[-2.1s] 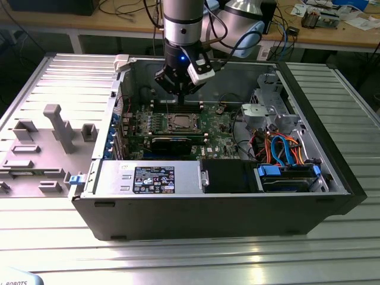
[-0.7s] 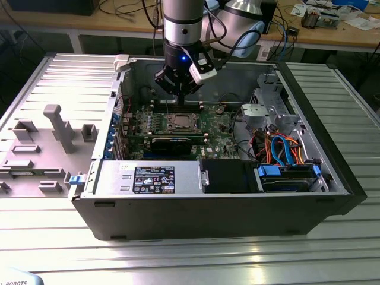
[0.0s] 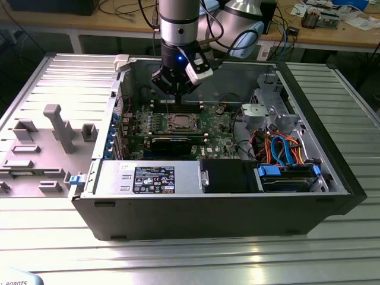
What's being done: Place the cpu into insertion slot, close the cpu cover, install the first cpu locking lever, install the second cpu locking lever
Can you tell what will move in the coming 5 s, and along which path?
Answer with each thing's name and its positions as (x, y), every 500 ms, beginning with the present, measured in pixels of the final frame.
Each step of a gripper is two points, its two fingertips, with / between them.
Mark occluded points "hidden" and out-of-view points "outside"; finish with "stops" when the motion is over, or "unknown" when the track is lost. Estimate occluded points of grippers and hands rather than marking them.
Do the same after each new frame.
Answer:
gripper: (179, 104)/(178, 104) (177, 104)/(177, 104) (177, 104)/(177, 104) (177, 104)/(177, 104) (177, 104)/(177, 104) (177, 104)/(177, 104) (177, 104)/(177, 104) (176, 104)/(176, 104) (174, 105)/(173, 105) (162, 101)/(161, 101) (162, 101)/(161, 101)

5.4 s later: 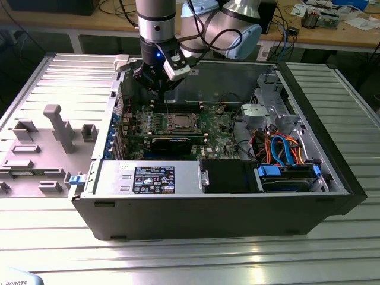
metal CPU locking lever: (167, 104) (167, 104) (167, 104) (168, 104) (169, 104) (175, 107) (178, 108) stops
gripper: (162, 101)/(161, 101) (162, 101)/(161, 101) (162, 100)/(162, 100) (163, 99)/(163, 99) (166, 100)/(166, 100) (168, 100)/(168, 100) (169, 100)/(169, 100) (169, 100)/(169, 101) (171, 102)/(171, 102) (172, 103)/(171, 103) (174, 104)/(174, 104)

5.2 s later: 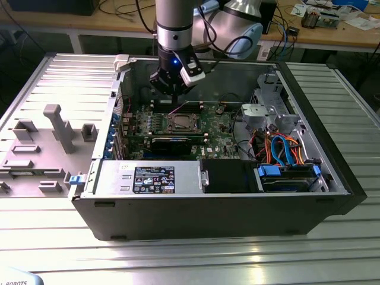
gripper: (175, 104)/(175, 104) (176, 105)/(176, 105) (177, 105)/(177, 105) (178, 105)/(178, 105) (180, 106)/(180, 106) (182, 107)/(182, 107) (183, 109)/(183, 109) (185, 111)/(185, 111) stops

